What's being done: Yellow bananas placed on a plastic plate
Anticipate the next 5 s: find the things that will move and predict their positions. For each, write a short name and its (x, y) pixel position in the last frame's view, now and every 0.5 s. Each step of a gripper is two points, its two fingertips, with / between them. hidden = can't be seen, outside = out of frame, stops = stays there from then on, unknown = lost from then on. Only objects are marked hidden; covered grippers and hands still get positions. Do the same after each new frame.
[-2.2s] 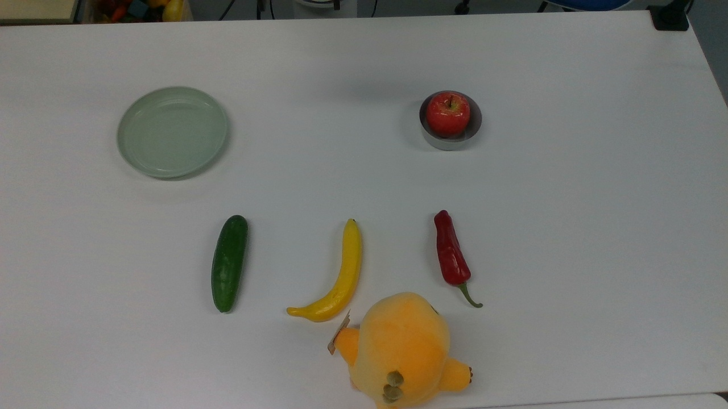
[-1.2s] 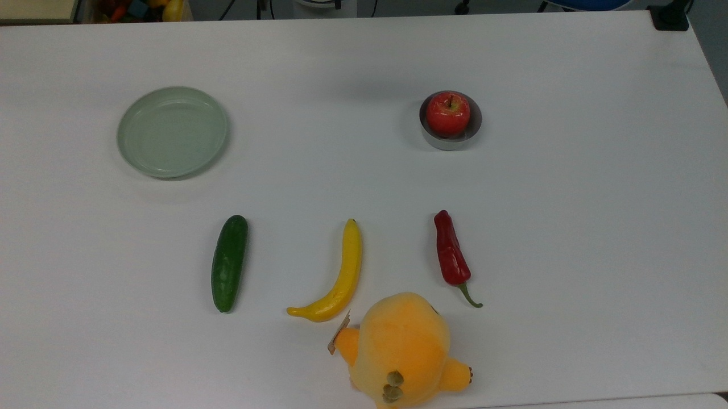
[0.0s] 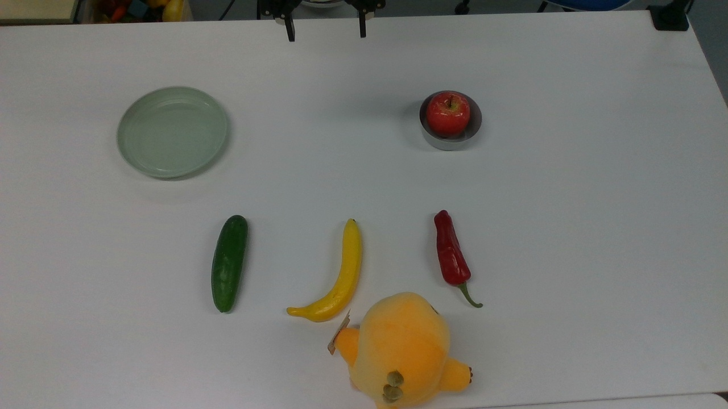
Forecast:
yellow banana: (339, 282) (339, 282) (339, 282) (339, 282) (339, 282) (339, 282) (339, 282) (339, 282) (335, 278) (315, 238) (262, 169)
gripper: (294, 38)/(359, 34) (296, 98)/(359, 95) (301, 162)/(360, 161) (304, 215)/(362, 217) (309, 250)/(365, 254) (318, 261)/(371, 266) (325, 265)/(374, 269) (340, 270)/(359, 271) (339, 270)/(357, 272) (323, 226)/(342, 229) (268, 152)/(287, 156)

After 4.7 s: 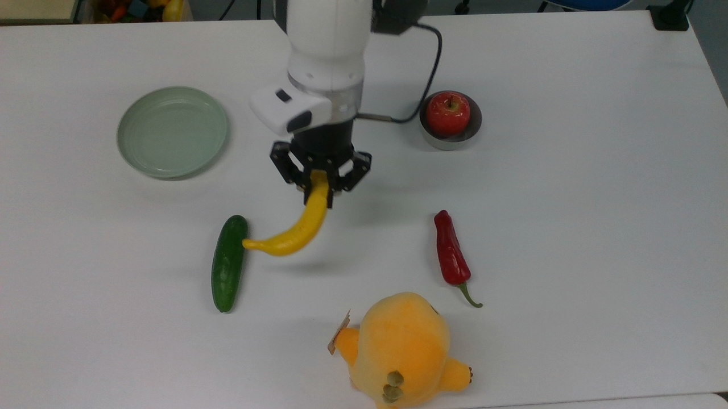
yellow banana: (305, 216) (243, 152) (193, 131) (168, 131) (170, 139) stops
gripper: (310, 203)/(329, 206) (243, 134)/(262, 139) (191, 115)/(207, 122) (171, 122)/(185, 130) (172, 129)/(188, 138) (161, 120)/(197, 142) (155, 103)/(195, 128) (157, 55)/(203, 78) outside/(279, 14) outside outside

